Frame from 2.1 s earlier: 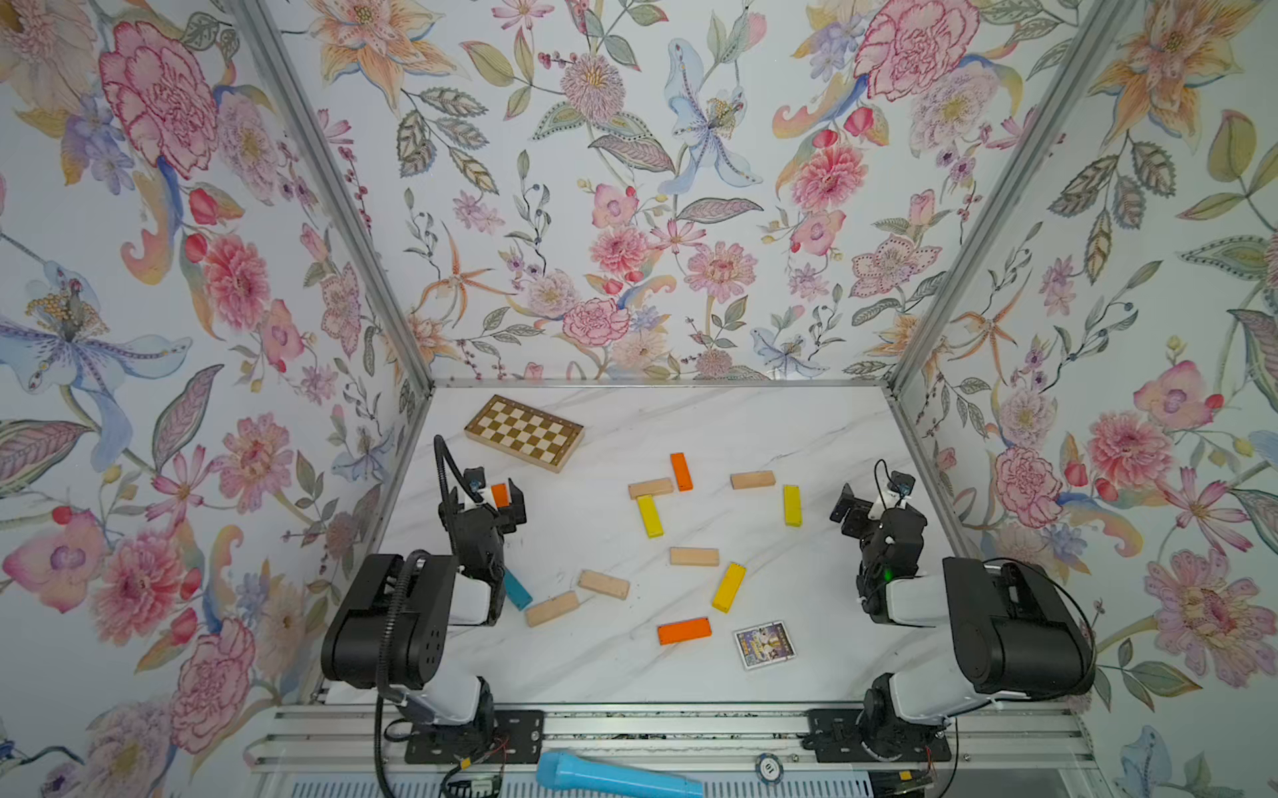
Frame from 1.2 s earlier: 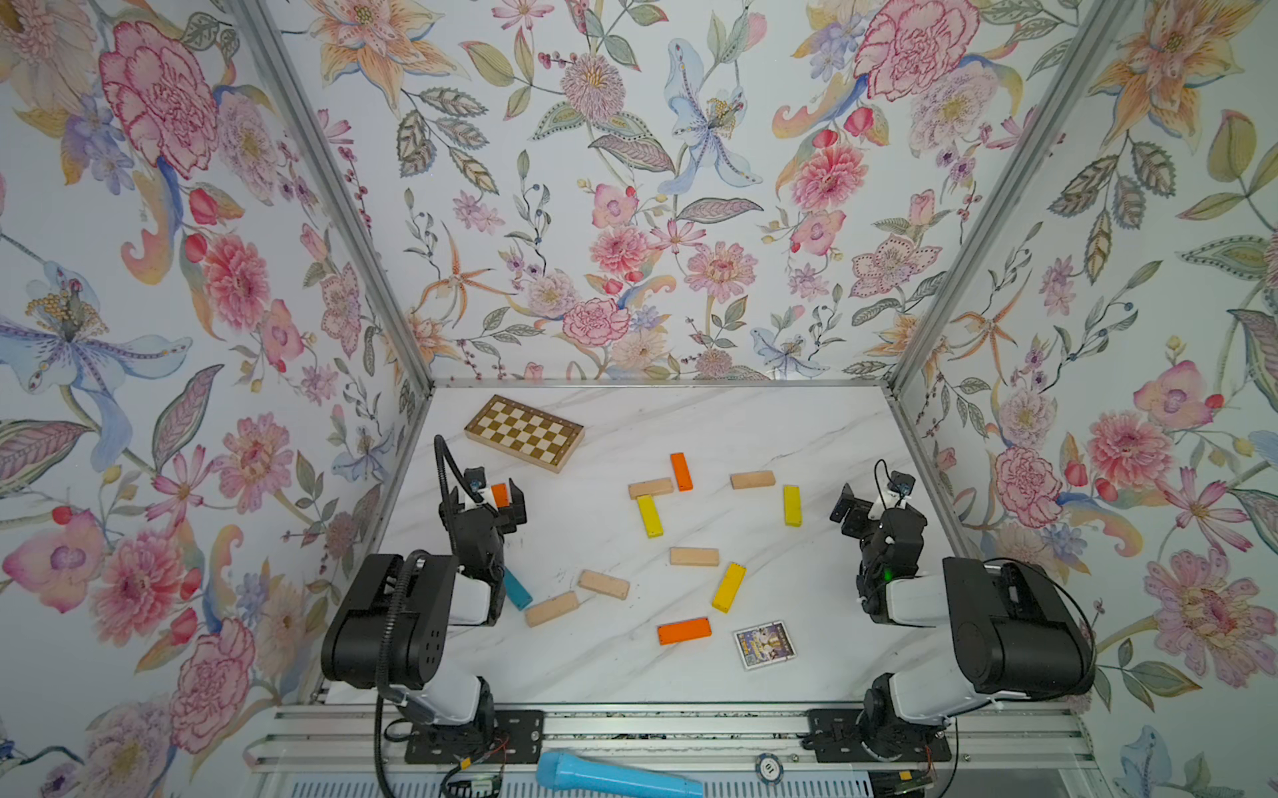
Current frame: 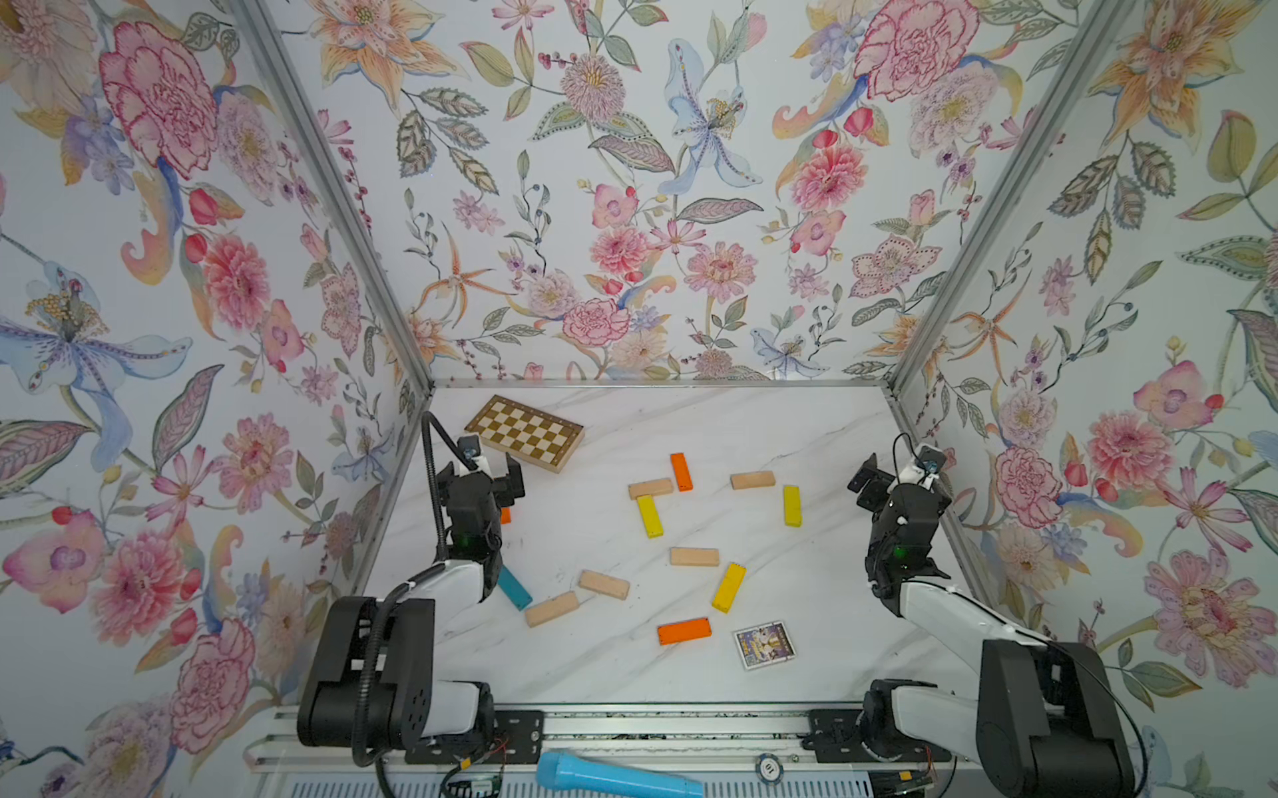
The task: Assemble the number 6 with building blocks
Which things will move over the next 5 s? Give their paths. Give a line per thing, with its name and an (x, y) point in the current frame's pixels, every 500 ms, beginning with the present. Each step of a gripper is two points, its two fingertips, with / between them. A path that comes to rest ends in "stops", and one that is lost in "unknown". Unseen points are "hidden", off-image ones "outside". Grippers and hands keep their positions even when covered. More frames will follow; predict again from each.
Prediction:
yellow block: (793, 505) (793, 505) (793, 505) (793, 505) (793, 505) (793, 505) (793, 505) hidden hidden (726, 489) (725, 501)
robot's left gripper: (456, 463)/(508, 455) (502, 444)/(555, 443) (559, 479)/(606, 488) stops
robot's right gripper: (874, 455)/(927, 478) (832, 448)/(881, 470) (758, 473)/(805, 482) (776, 486)/(816, 493) (782, 507)/(810, 511) (784, 509)/(798, 511) (782, 510)/(799, 511) (777, 507)/(789, 507) (729, 481)/(740, 480) (715, 500)/(726, 498) (720, 504)/(730, 502)

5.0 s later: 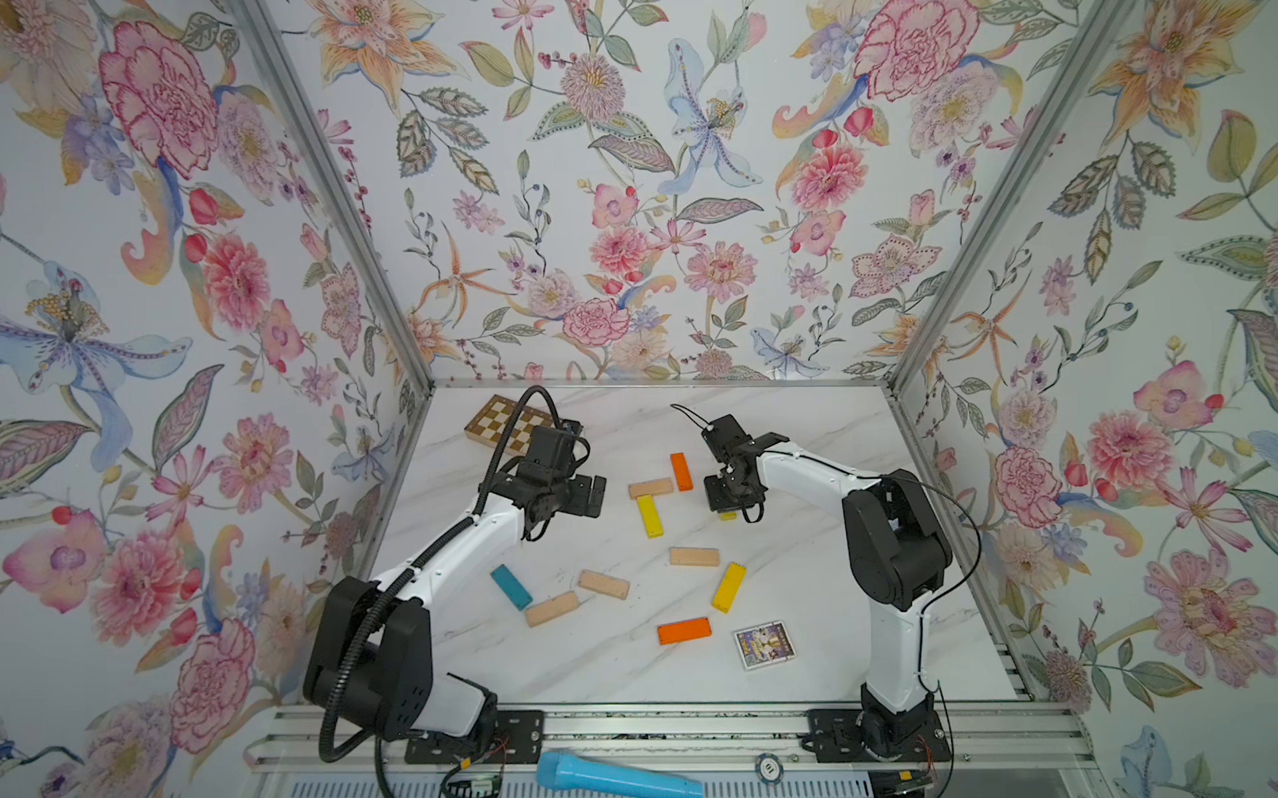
robot's right gripper: (719, 504)/(730, 503) (722, 503)/(733, 502) (723, 508)/(735, 507) (725, 508)/(735, 508) (724, 502)/(735, 501) (724, 498)/(735, 498) (724, 499)/(737, 498) (721, 500)/(746, 498) (725, 476)/(754, 476) (721, 503)/(748, 500) (726, 502)/(740, 501)

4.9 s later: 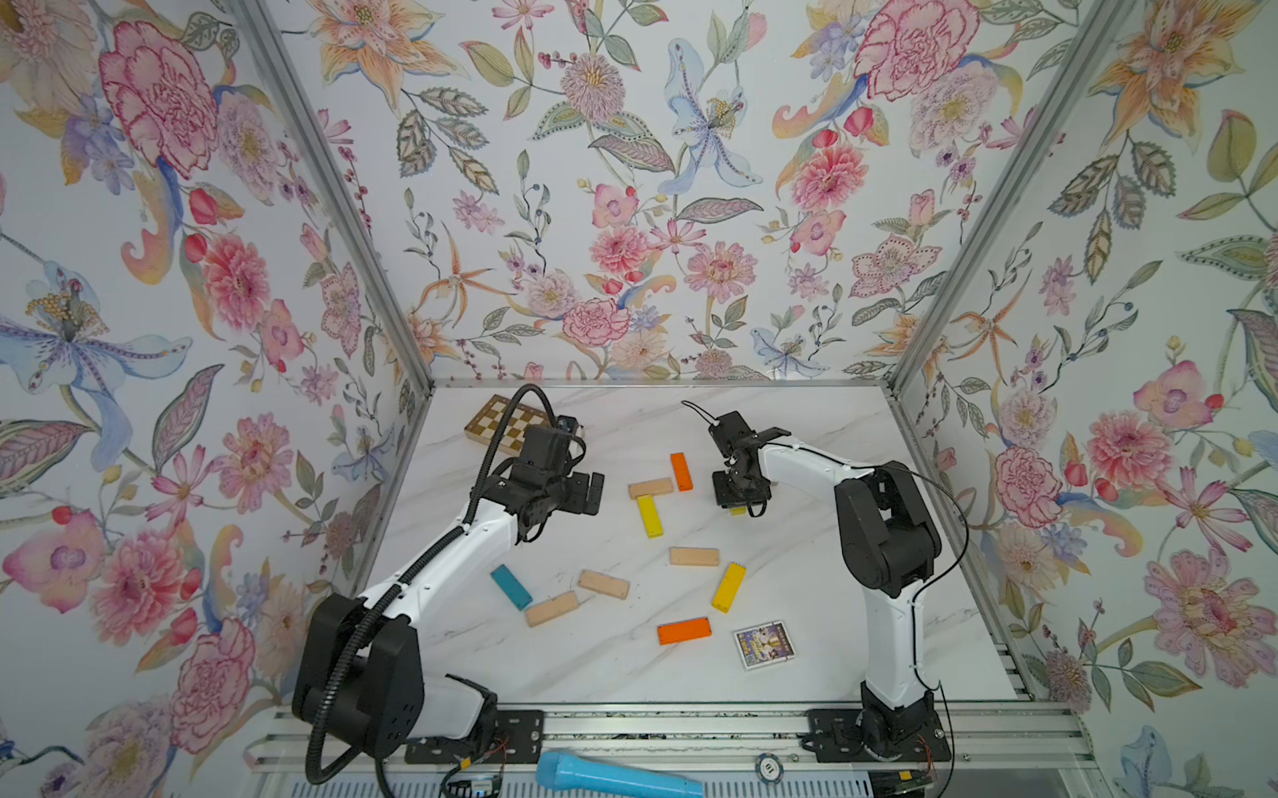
yellow block: (729, 587) (729, 587) (729, 587) (729, 587) (729, 587) (734, 579) (754, 549) (756, 552) (755, 551) (747, 545) (747, 543)
robot's right gripper: (726, 502)/(741, 500) (725, 502)/(741, 501) (720, 474)/(750, 475) (710, 558)/(742, 565) (708, 584)/(736, 591) (720, 592)/(732, 595) (748, 548)/(761, 549) (753, 563)/(764, 562) (748, 559)/(760, 558) (741, 553)/(752, 552) (740, 552)/(751, 551)

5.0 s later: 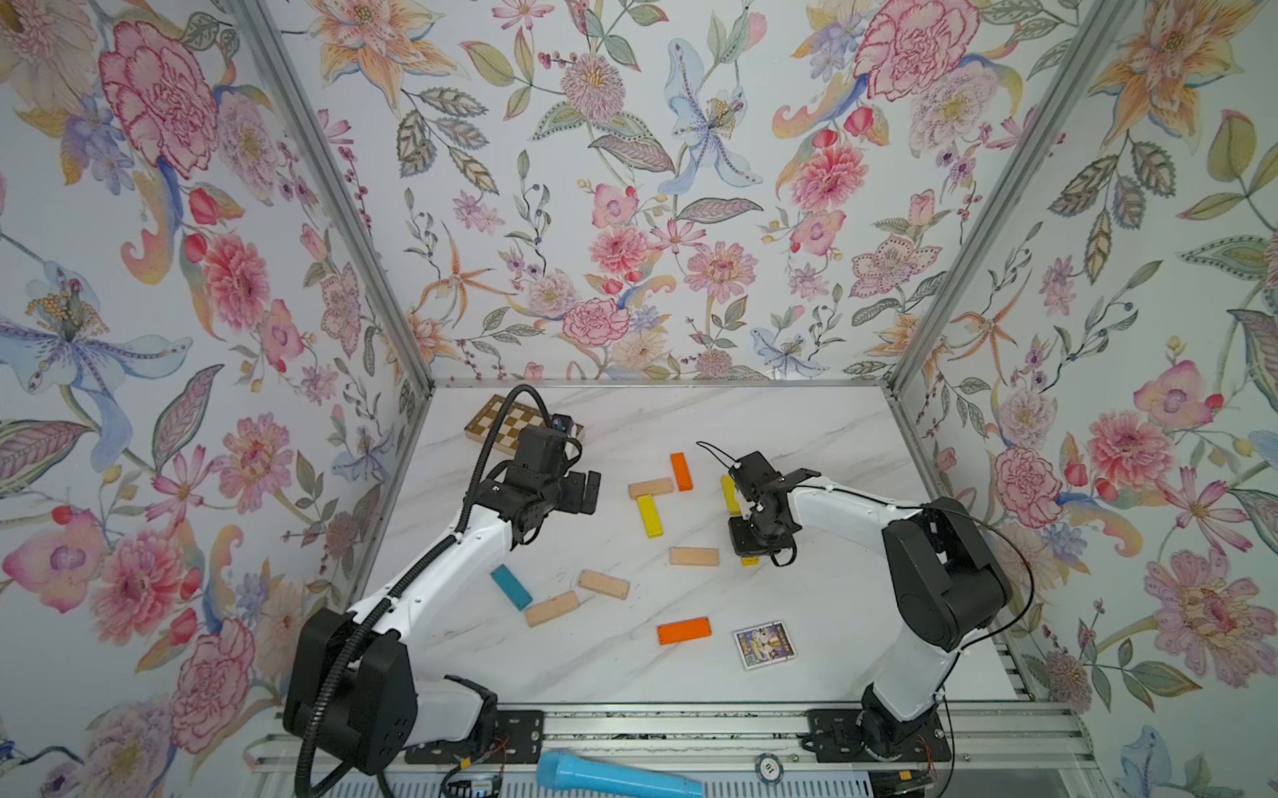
robot's left gripper: (546, 474)/(595, 484) (546, 473)/(595, 483) (546, 473)/(595, 483) (546, 473)/(596, 483) (546, 473)/(596, 482) (568, 455)/(618, 465) stops
robot's right gripper: (740, 552)/(751, 551) (739, 549)/(751, 548) (739, 547)/(751, 546) (739, 546)/(751, 545) (728, 525)/(754, 523) (762, 526)/(791, 525) (765, 554)/(792, 552) (752, 556)/(775, 554) (758, 558)/(769, 557) (752, 563)/(759, 562) (749, 560)/(756, 560)

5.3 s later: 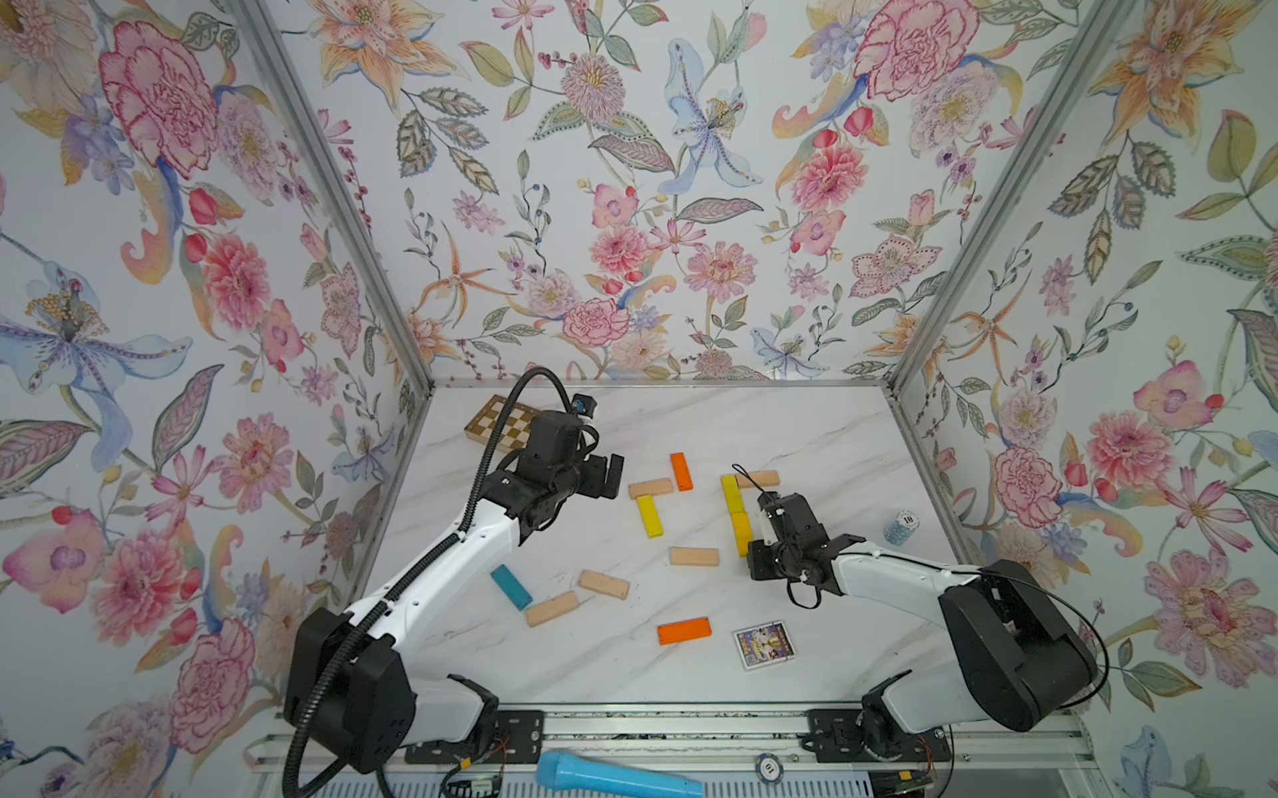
robot's left gripper: (572, 451)/(622, 464) (573, 451)/(622, 464) (576, 459)/(623, 471) (619, 464)/(656, 476) (634, 469)/(672, 482) (632, 469)/(670, 483) (632, 469)/(670, 483) (632, 469)/(670, 483) (631, 469)/(670, 482) (620, 480)/(659, 494) (590, 487)/(634, 497)
robot's right gripper: (748, 559)/(755, 559) (749, 559)/(757, 558) (777, 491)/(792, 494) (785, 475)/(802, 483) (776, 468)/(791, 479) (772, 467)/(785, 478) (766, 466)/(778, 475) (764, 464)/(776, 474) (769, 460)/(782, 470) (756, 494)/(774, 500) (743, 527)/(765, 529)

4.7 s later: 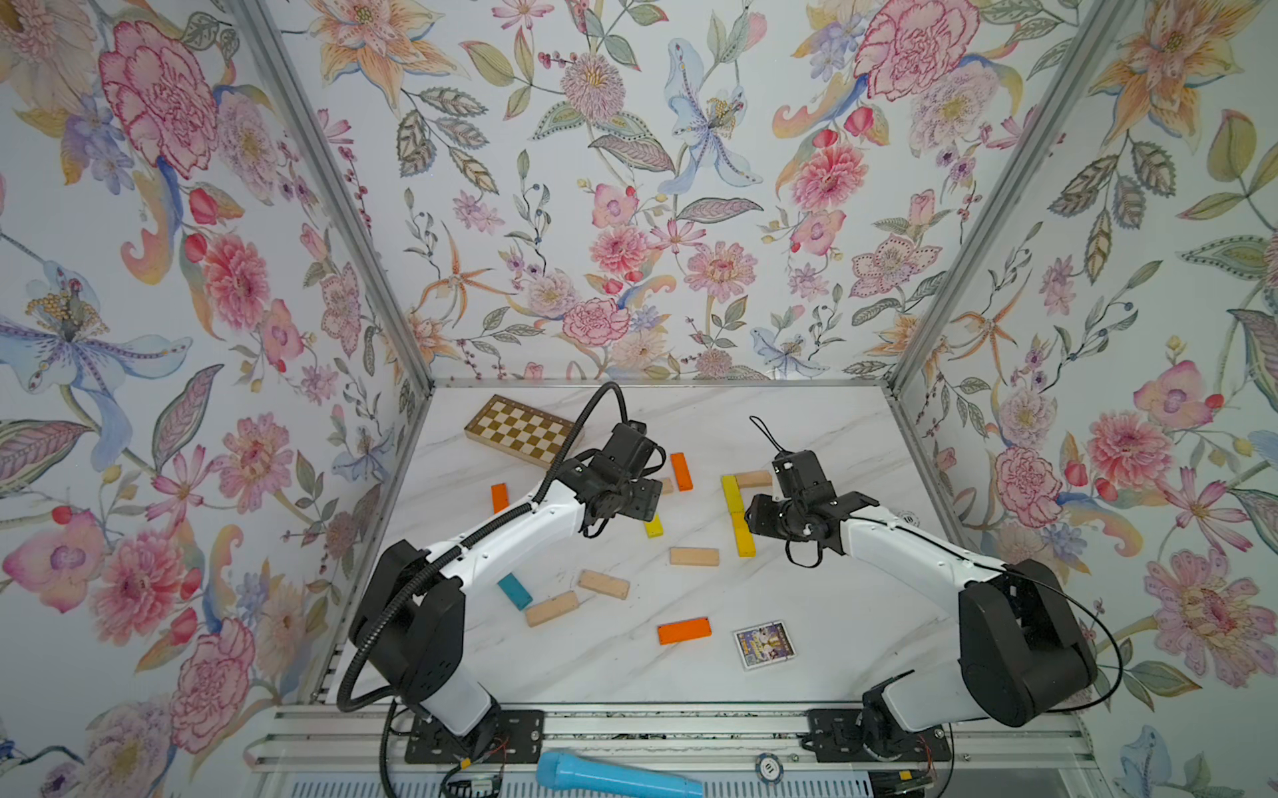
robot's left gripper: (609, 484)/(650, 497) (583, 488)/(627, 496) (581, 490)/(626, 498) (581, 489)/(626, 497) (582, 487)/(627, 495) (583, 487)/(628, 495) (584, 487)/(629, 495) (584, 487)/(629, 495) (574, 480)/(624, 490) (548, 472)/(600, 474) (523, 475)/(576, 467)
robot's right gripper: (747, 517)/(766, 521) (735, 525)/(758, 526) (729, 533)/(755, 530) (721, 522)/(750, 519) (721, 519)/(746, 517) (721, 517)/(744, 515) (722, 516)/(744, 514) (723, 514)/(747, 513) (731, 480)/(766, 483) (691, 522)/(729, 538) (680, 524)/(705, 555)

